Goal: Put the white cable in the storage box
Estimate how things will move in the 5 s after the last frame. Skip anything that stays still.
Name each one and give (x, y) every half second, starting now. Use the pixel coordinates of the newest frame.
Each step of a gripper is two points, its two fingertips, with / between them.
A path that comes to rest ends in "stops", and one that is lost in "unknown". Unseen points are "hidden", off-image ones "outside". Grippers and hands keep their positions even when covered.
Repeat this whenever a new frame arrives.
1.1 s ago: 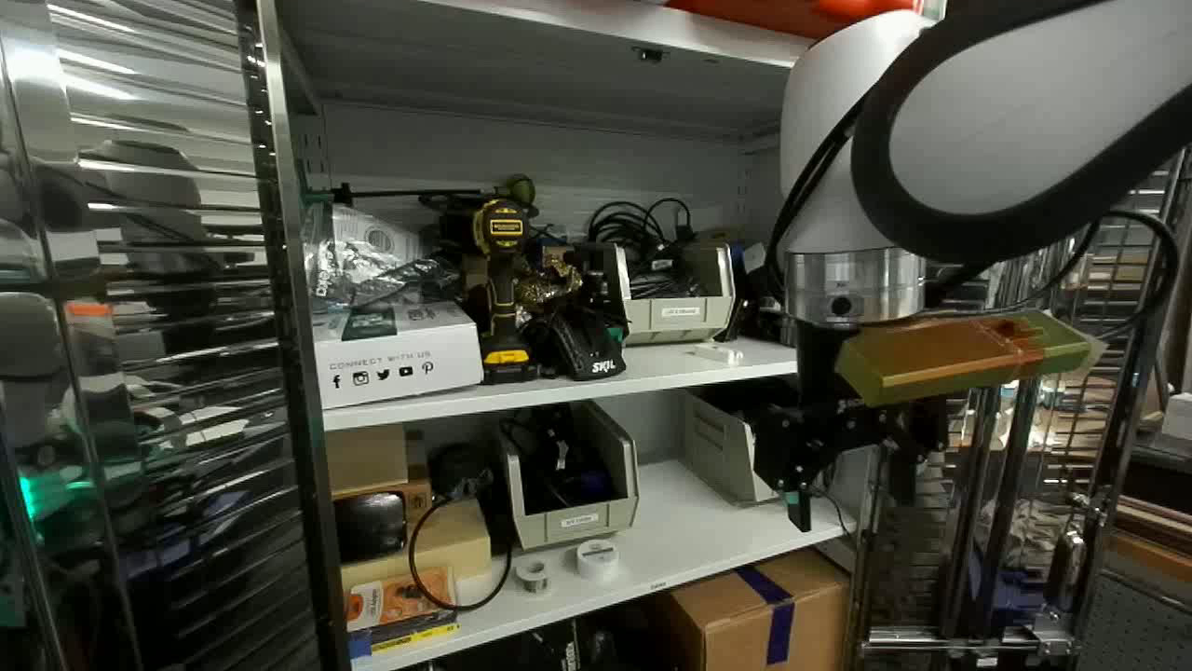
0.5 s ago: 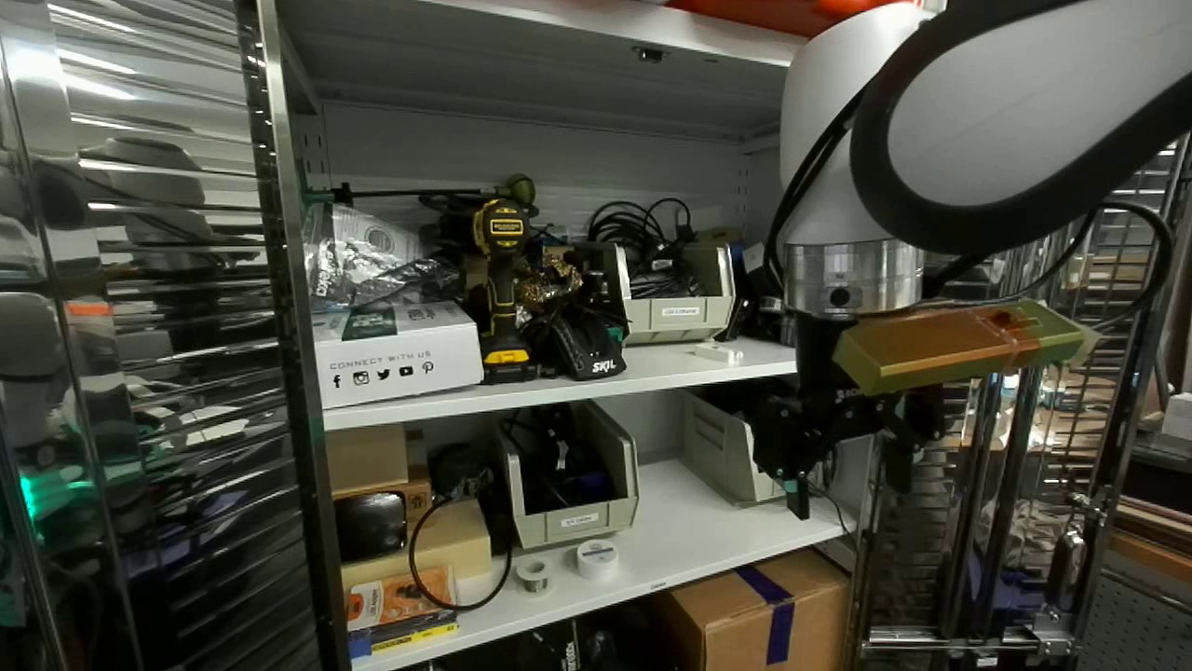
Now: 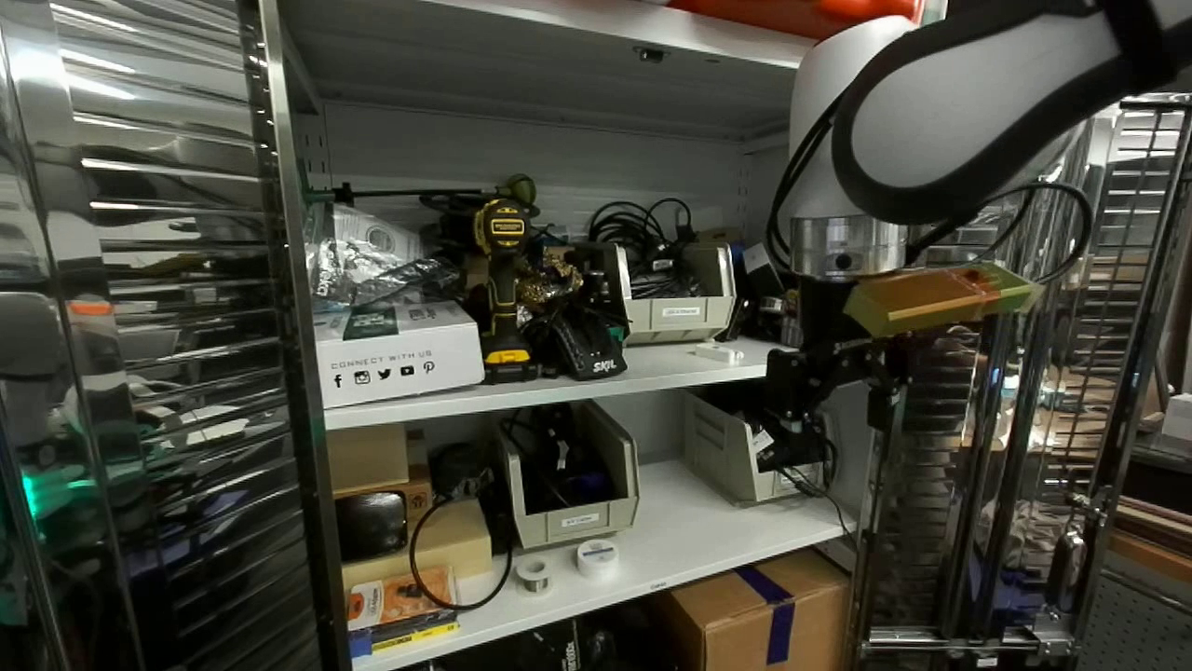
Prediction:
small white cable: (717, 354) (717, 354) (717, 354) (717, 354) (717, 354) (717, 354) (718, 352) (726, 349) (726, 335) (720, 312) (722, 288)
gripper: (875, 427)/(804, 451) (803, 399)/(753, 406) (771, 350)/(732, 366) (767, 342)/(730, 358) (759, 355)/(720, 363) (731, 354)/(693, 359) (713, 353)/(695, 355) (725, 343)/(714, 346) (725, 327)/(712, 330) (719, 288)/(706, 292) (721, 267)/(708, 273)

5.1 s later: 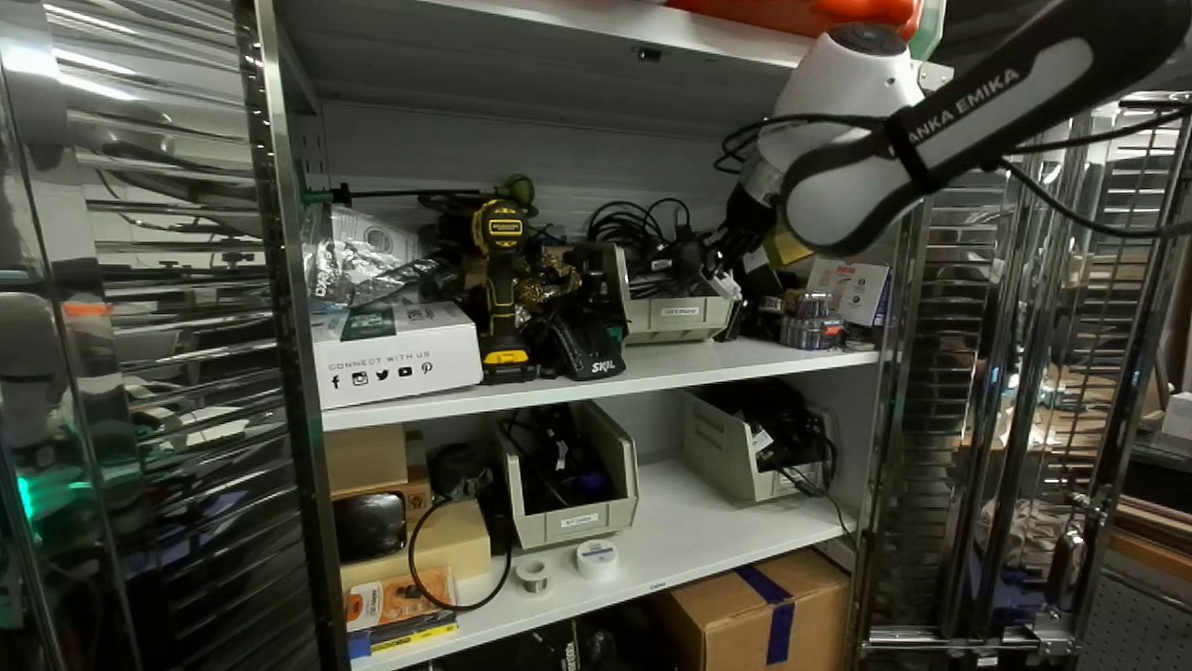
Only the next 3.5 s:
small white cable: (723, 285) (723, 283) hidden hidden hidden (641, 278) stops
gripper: (721, 270)/(707, 276) (720, 258)/(705, 261) (668, 238)/(653, 237) (652, 250)/(632, 249) (683, 221)/(637, 220) (711, 244)/(662, 251) (760, 256)/(705, 267) (798, 279)/(739, 283)

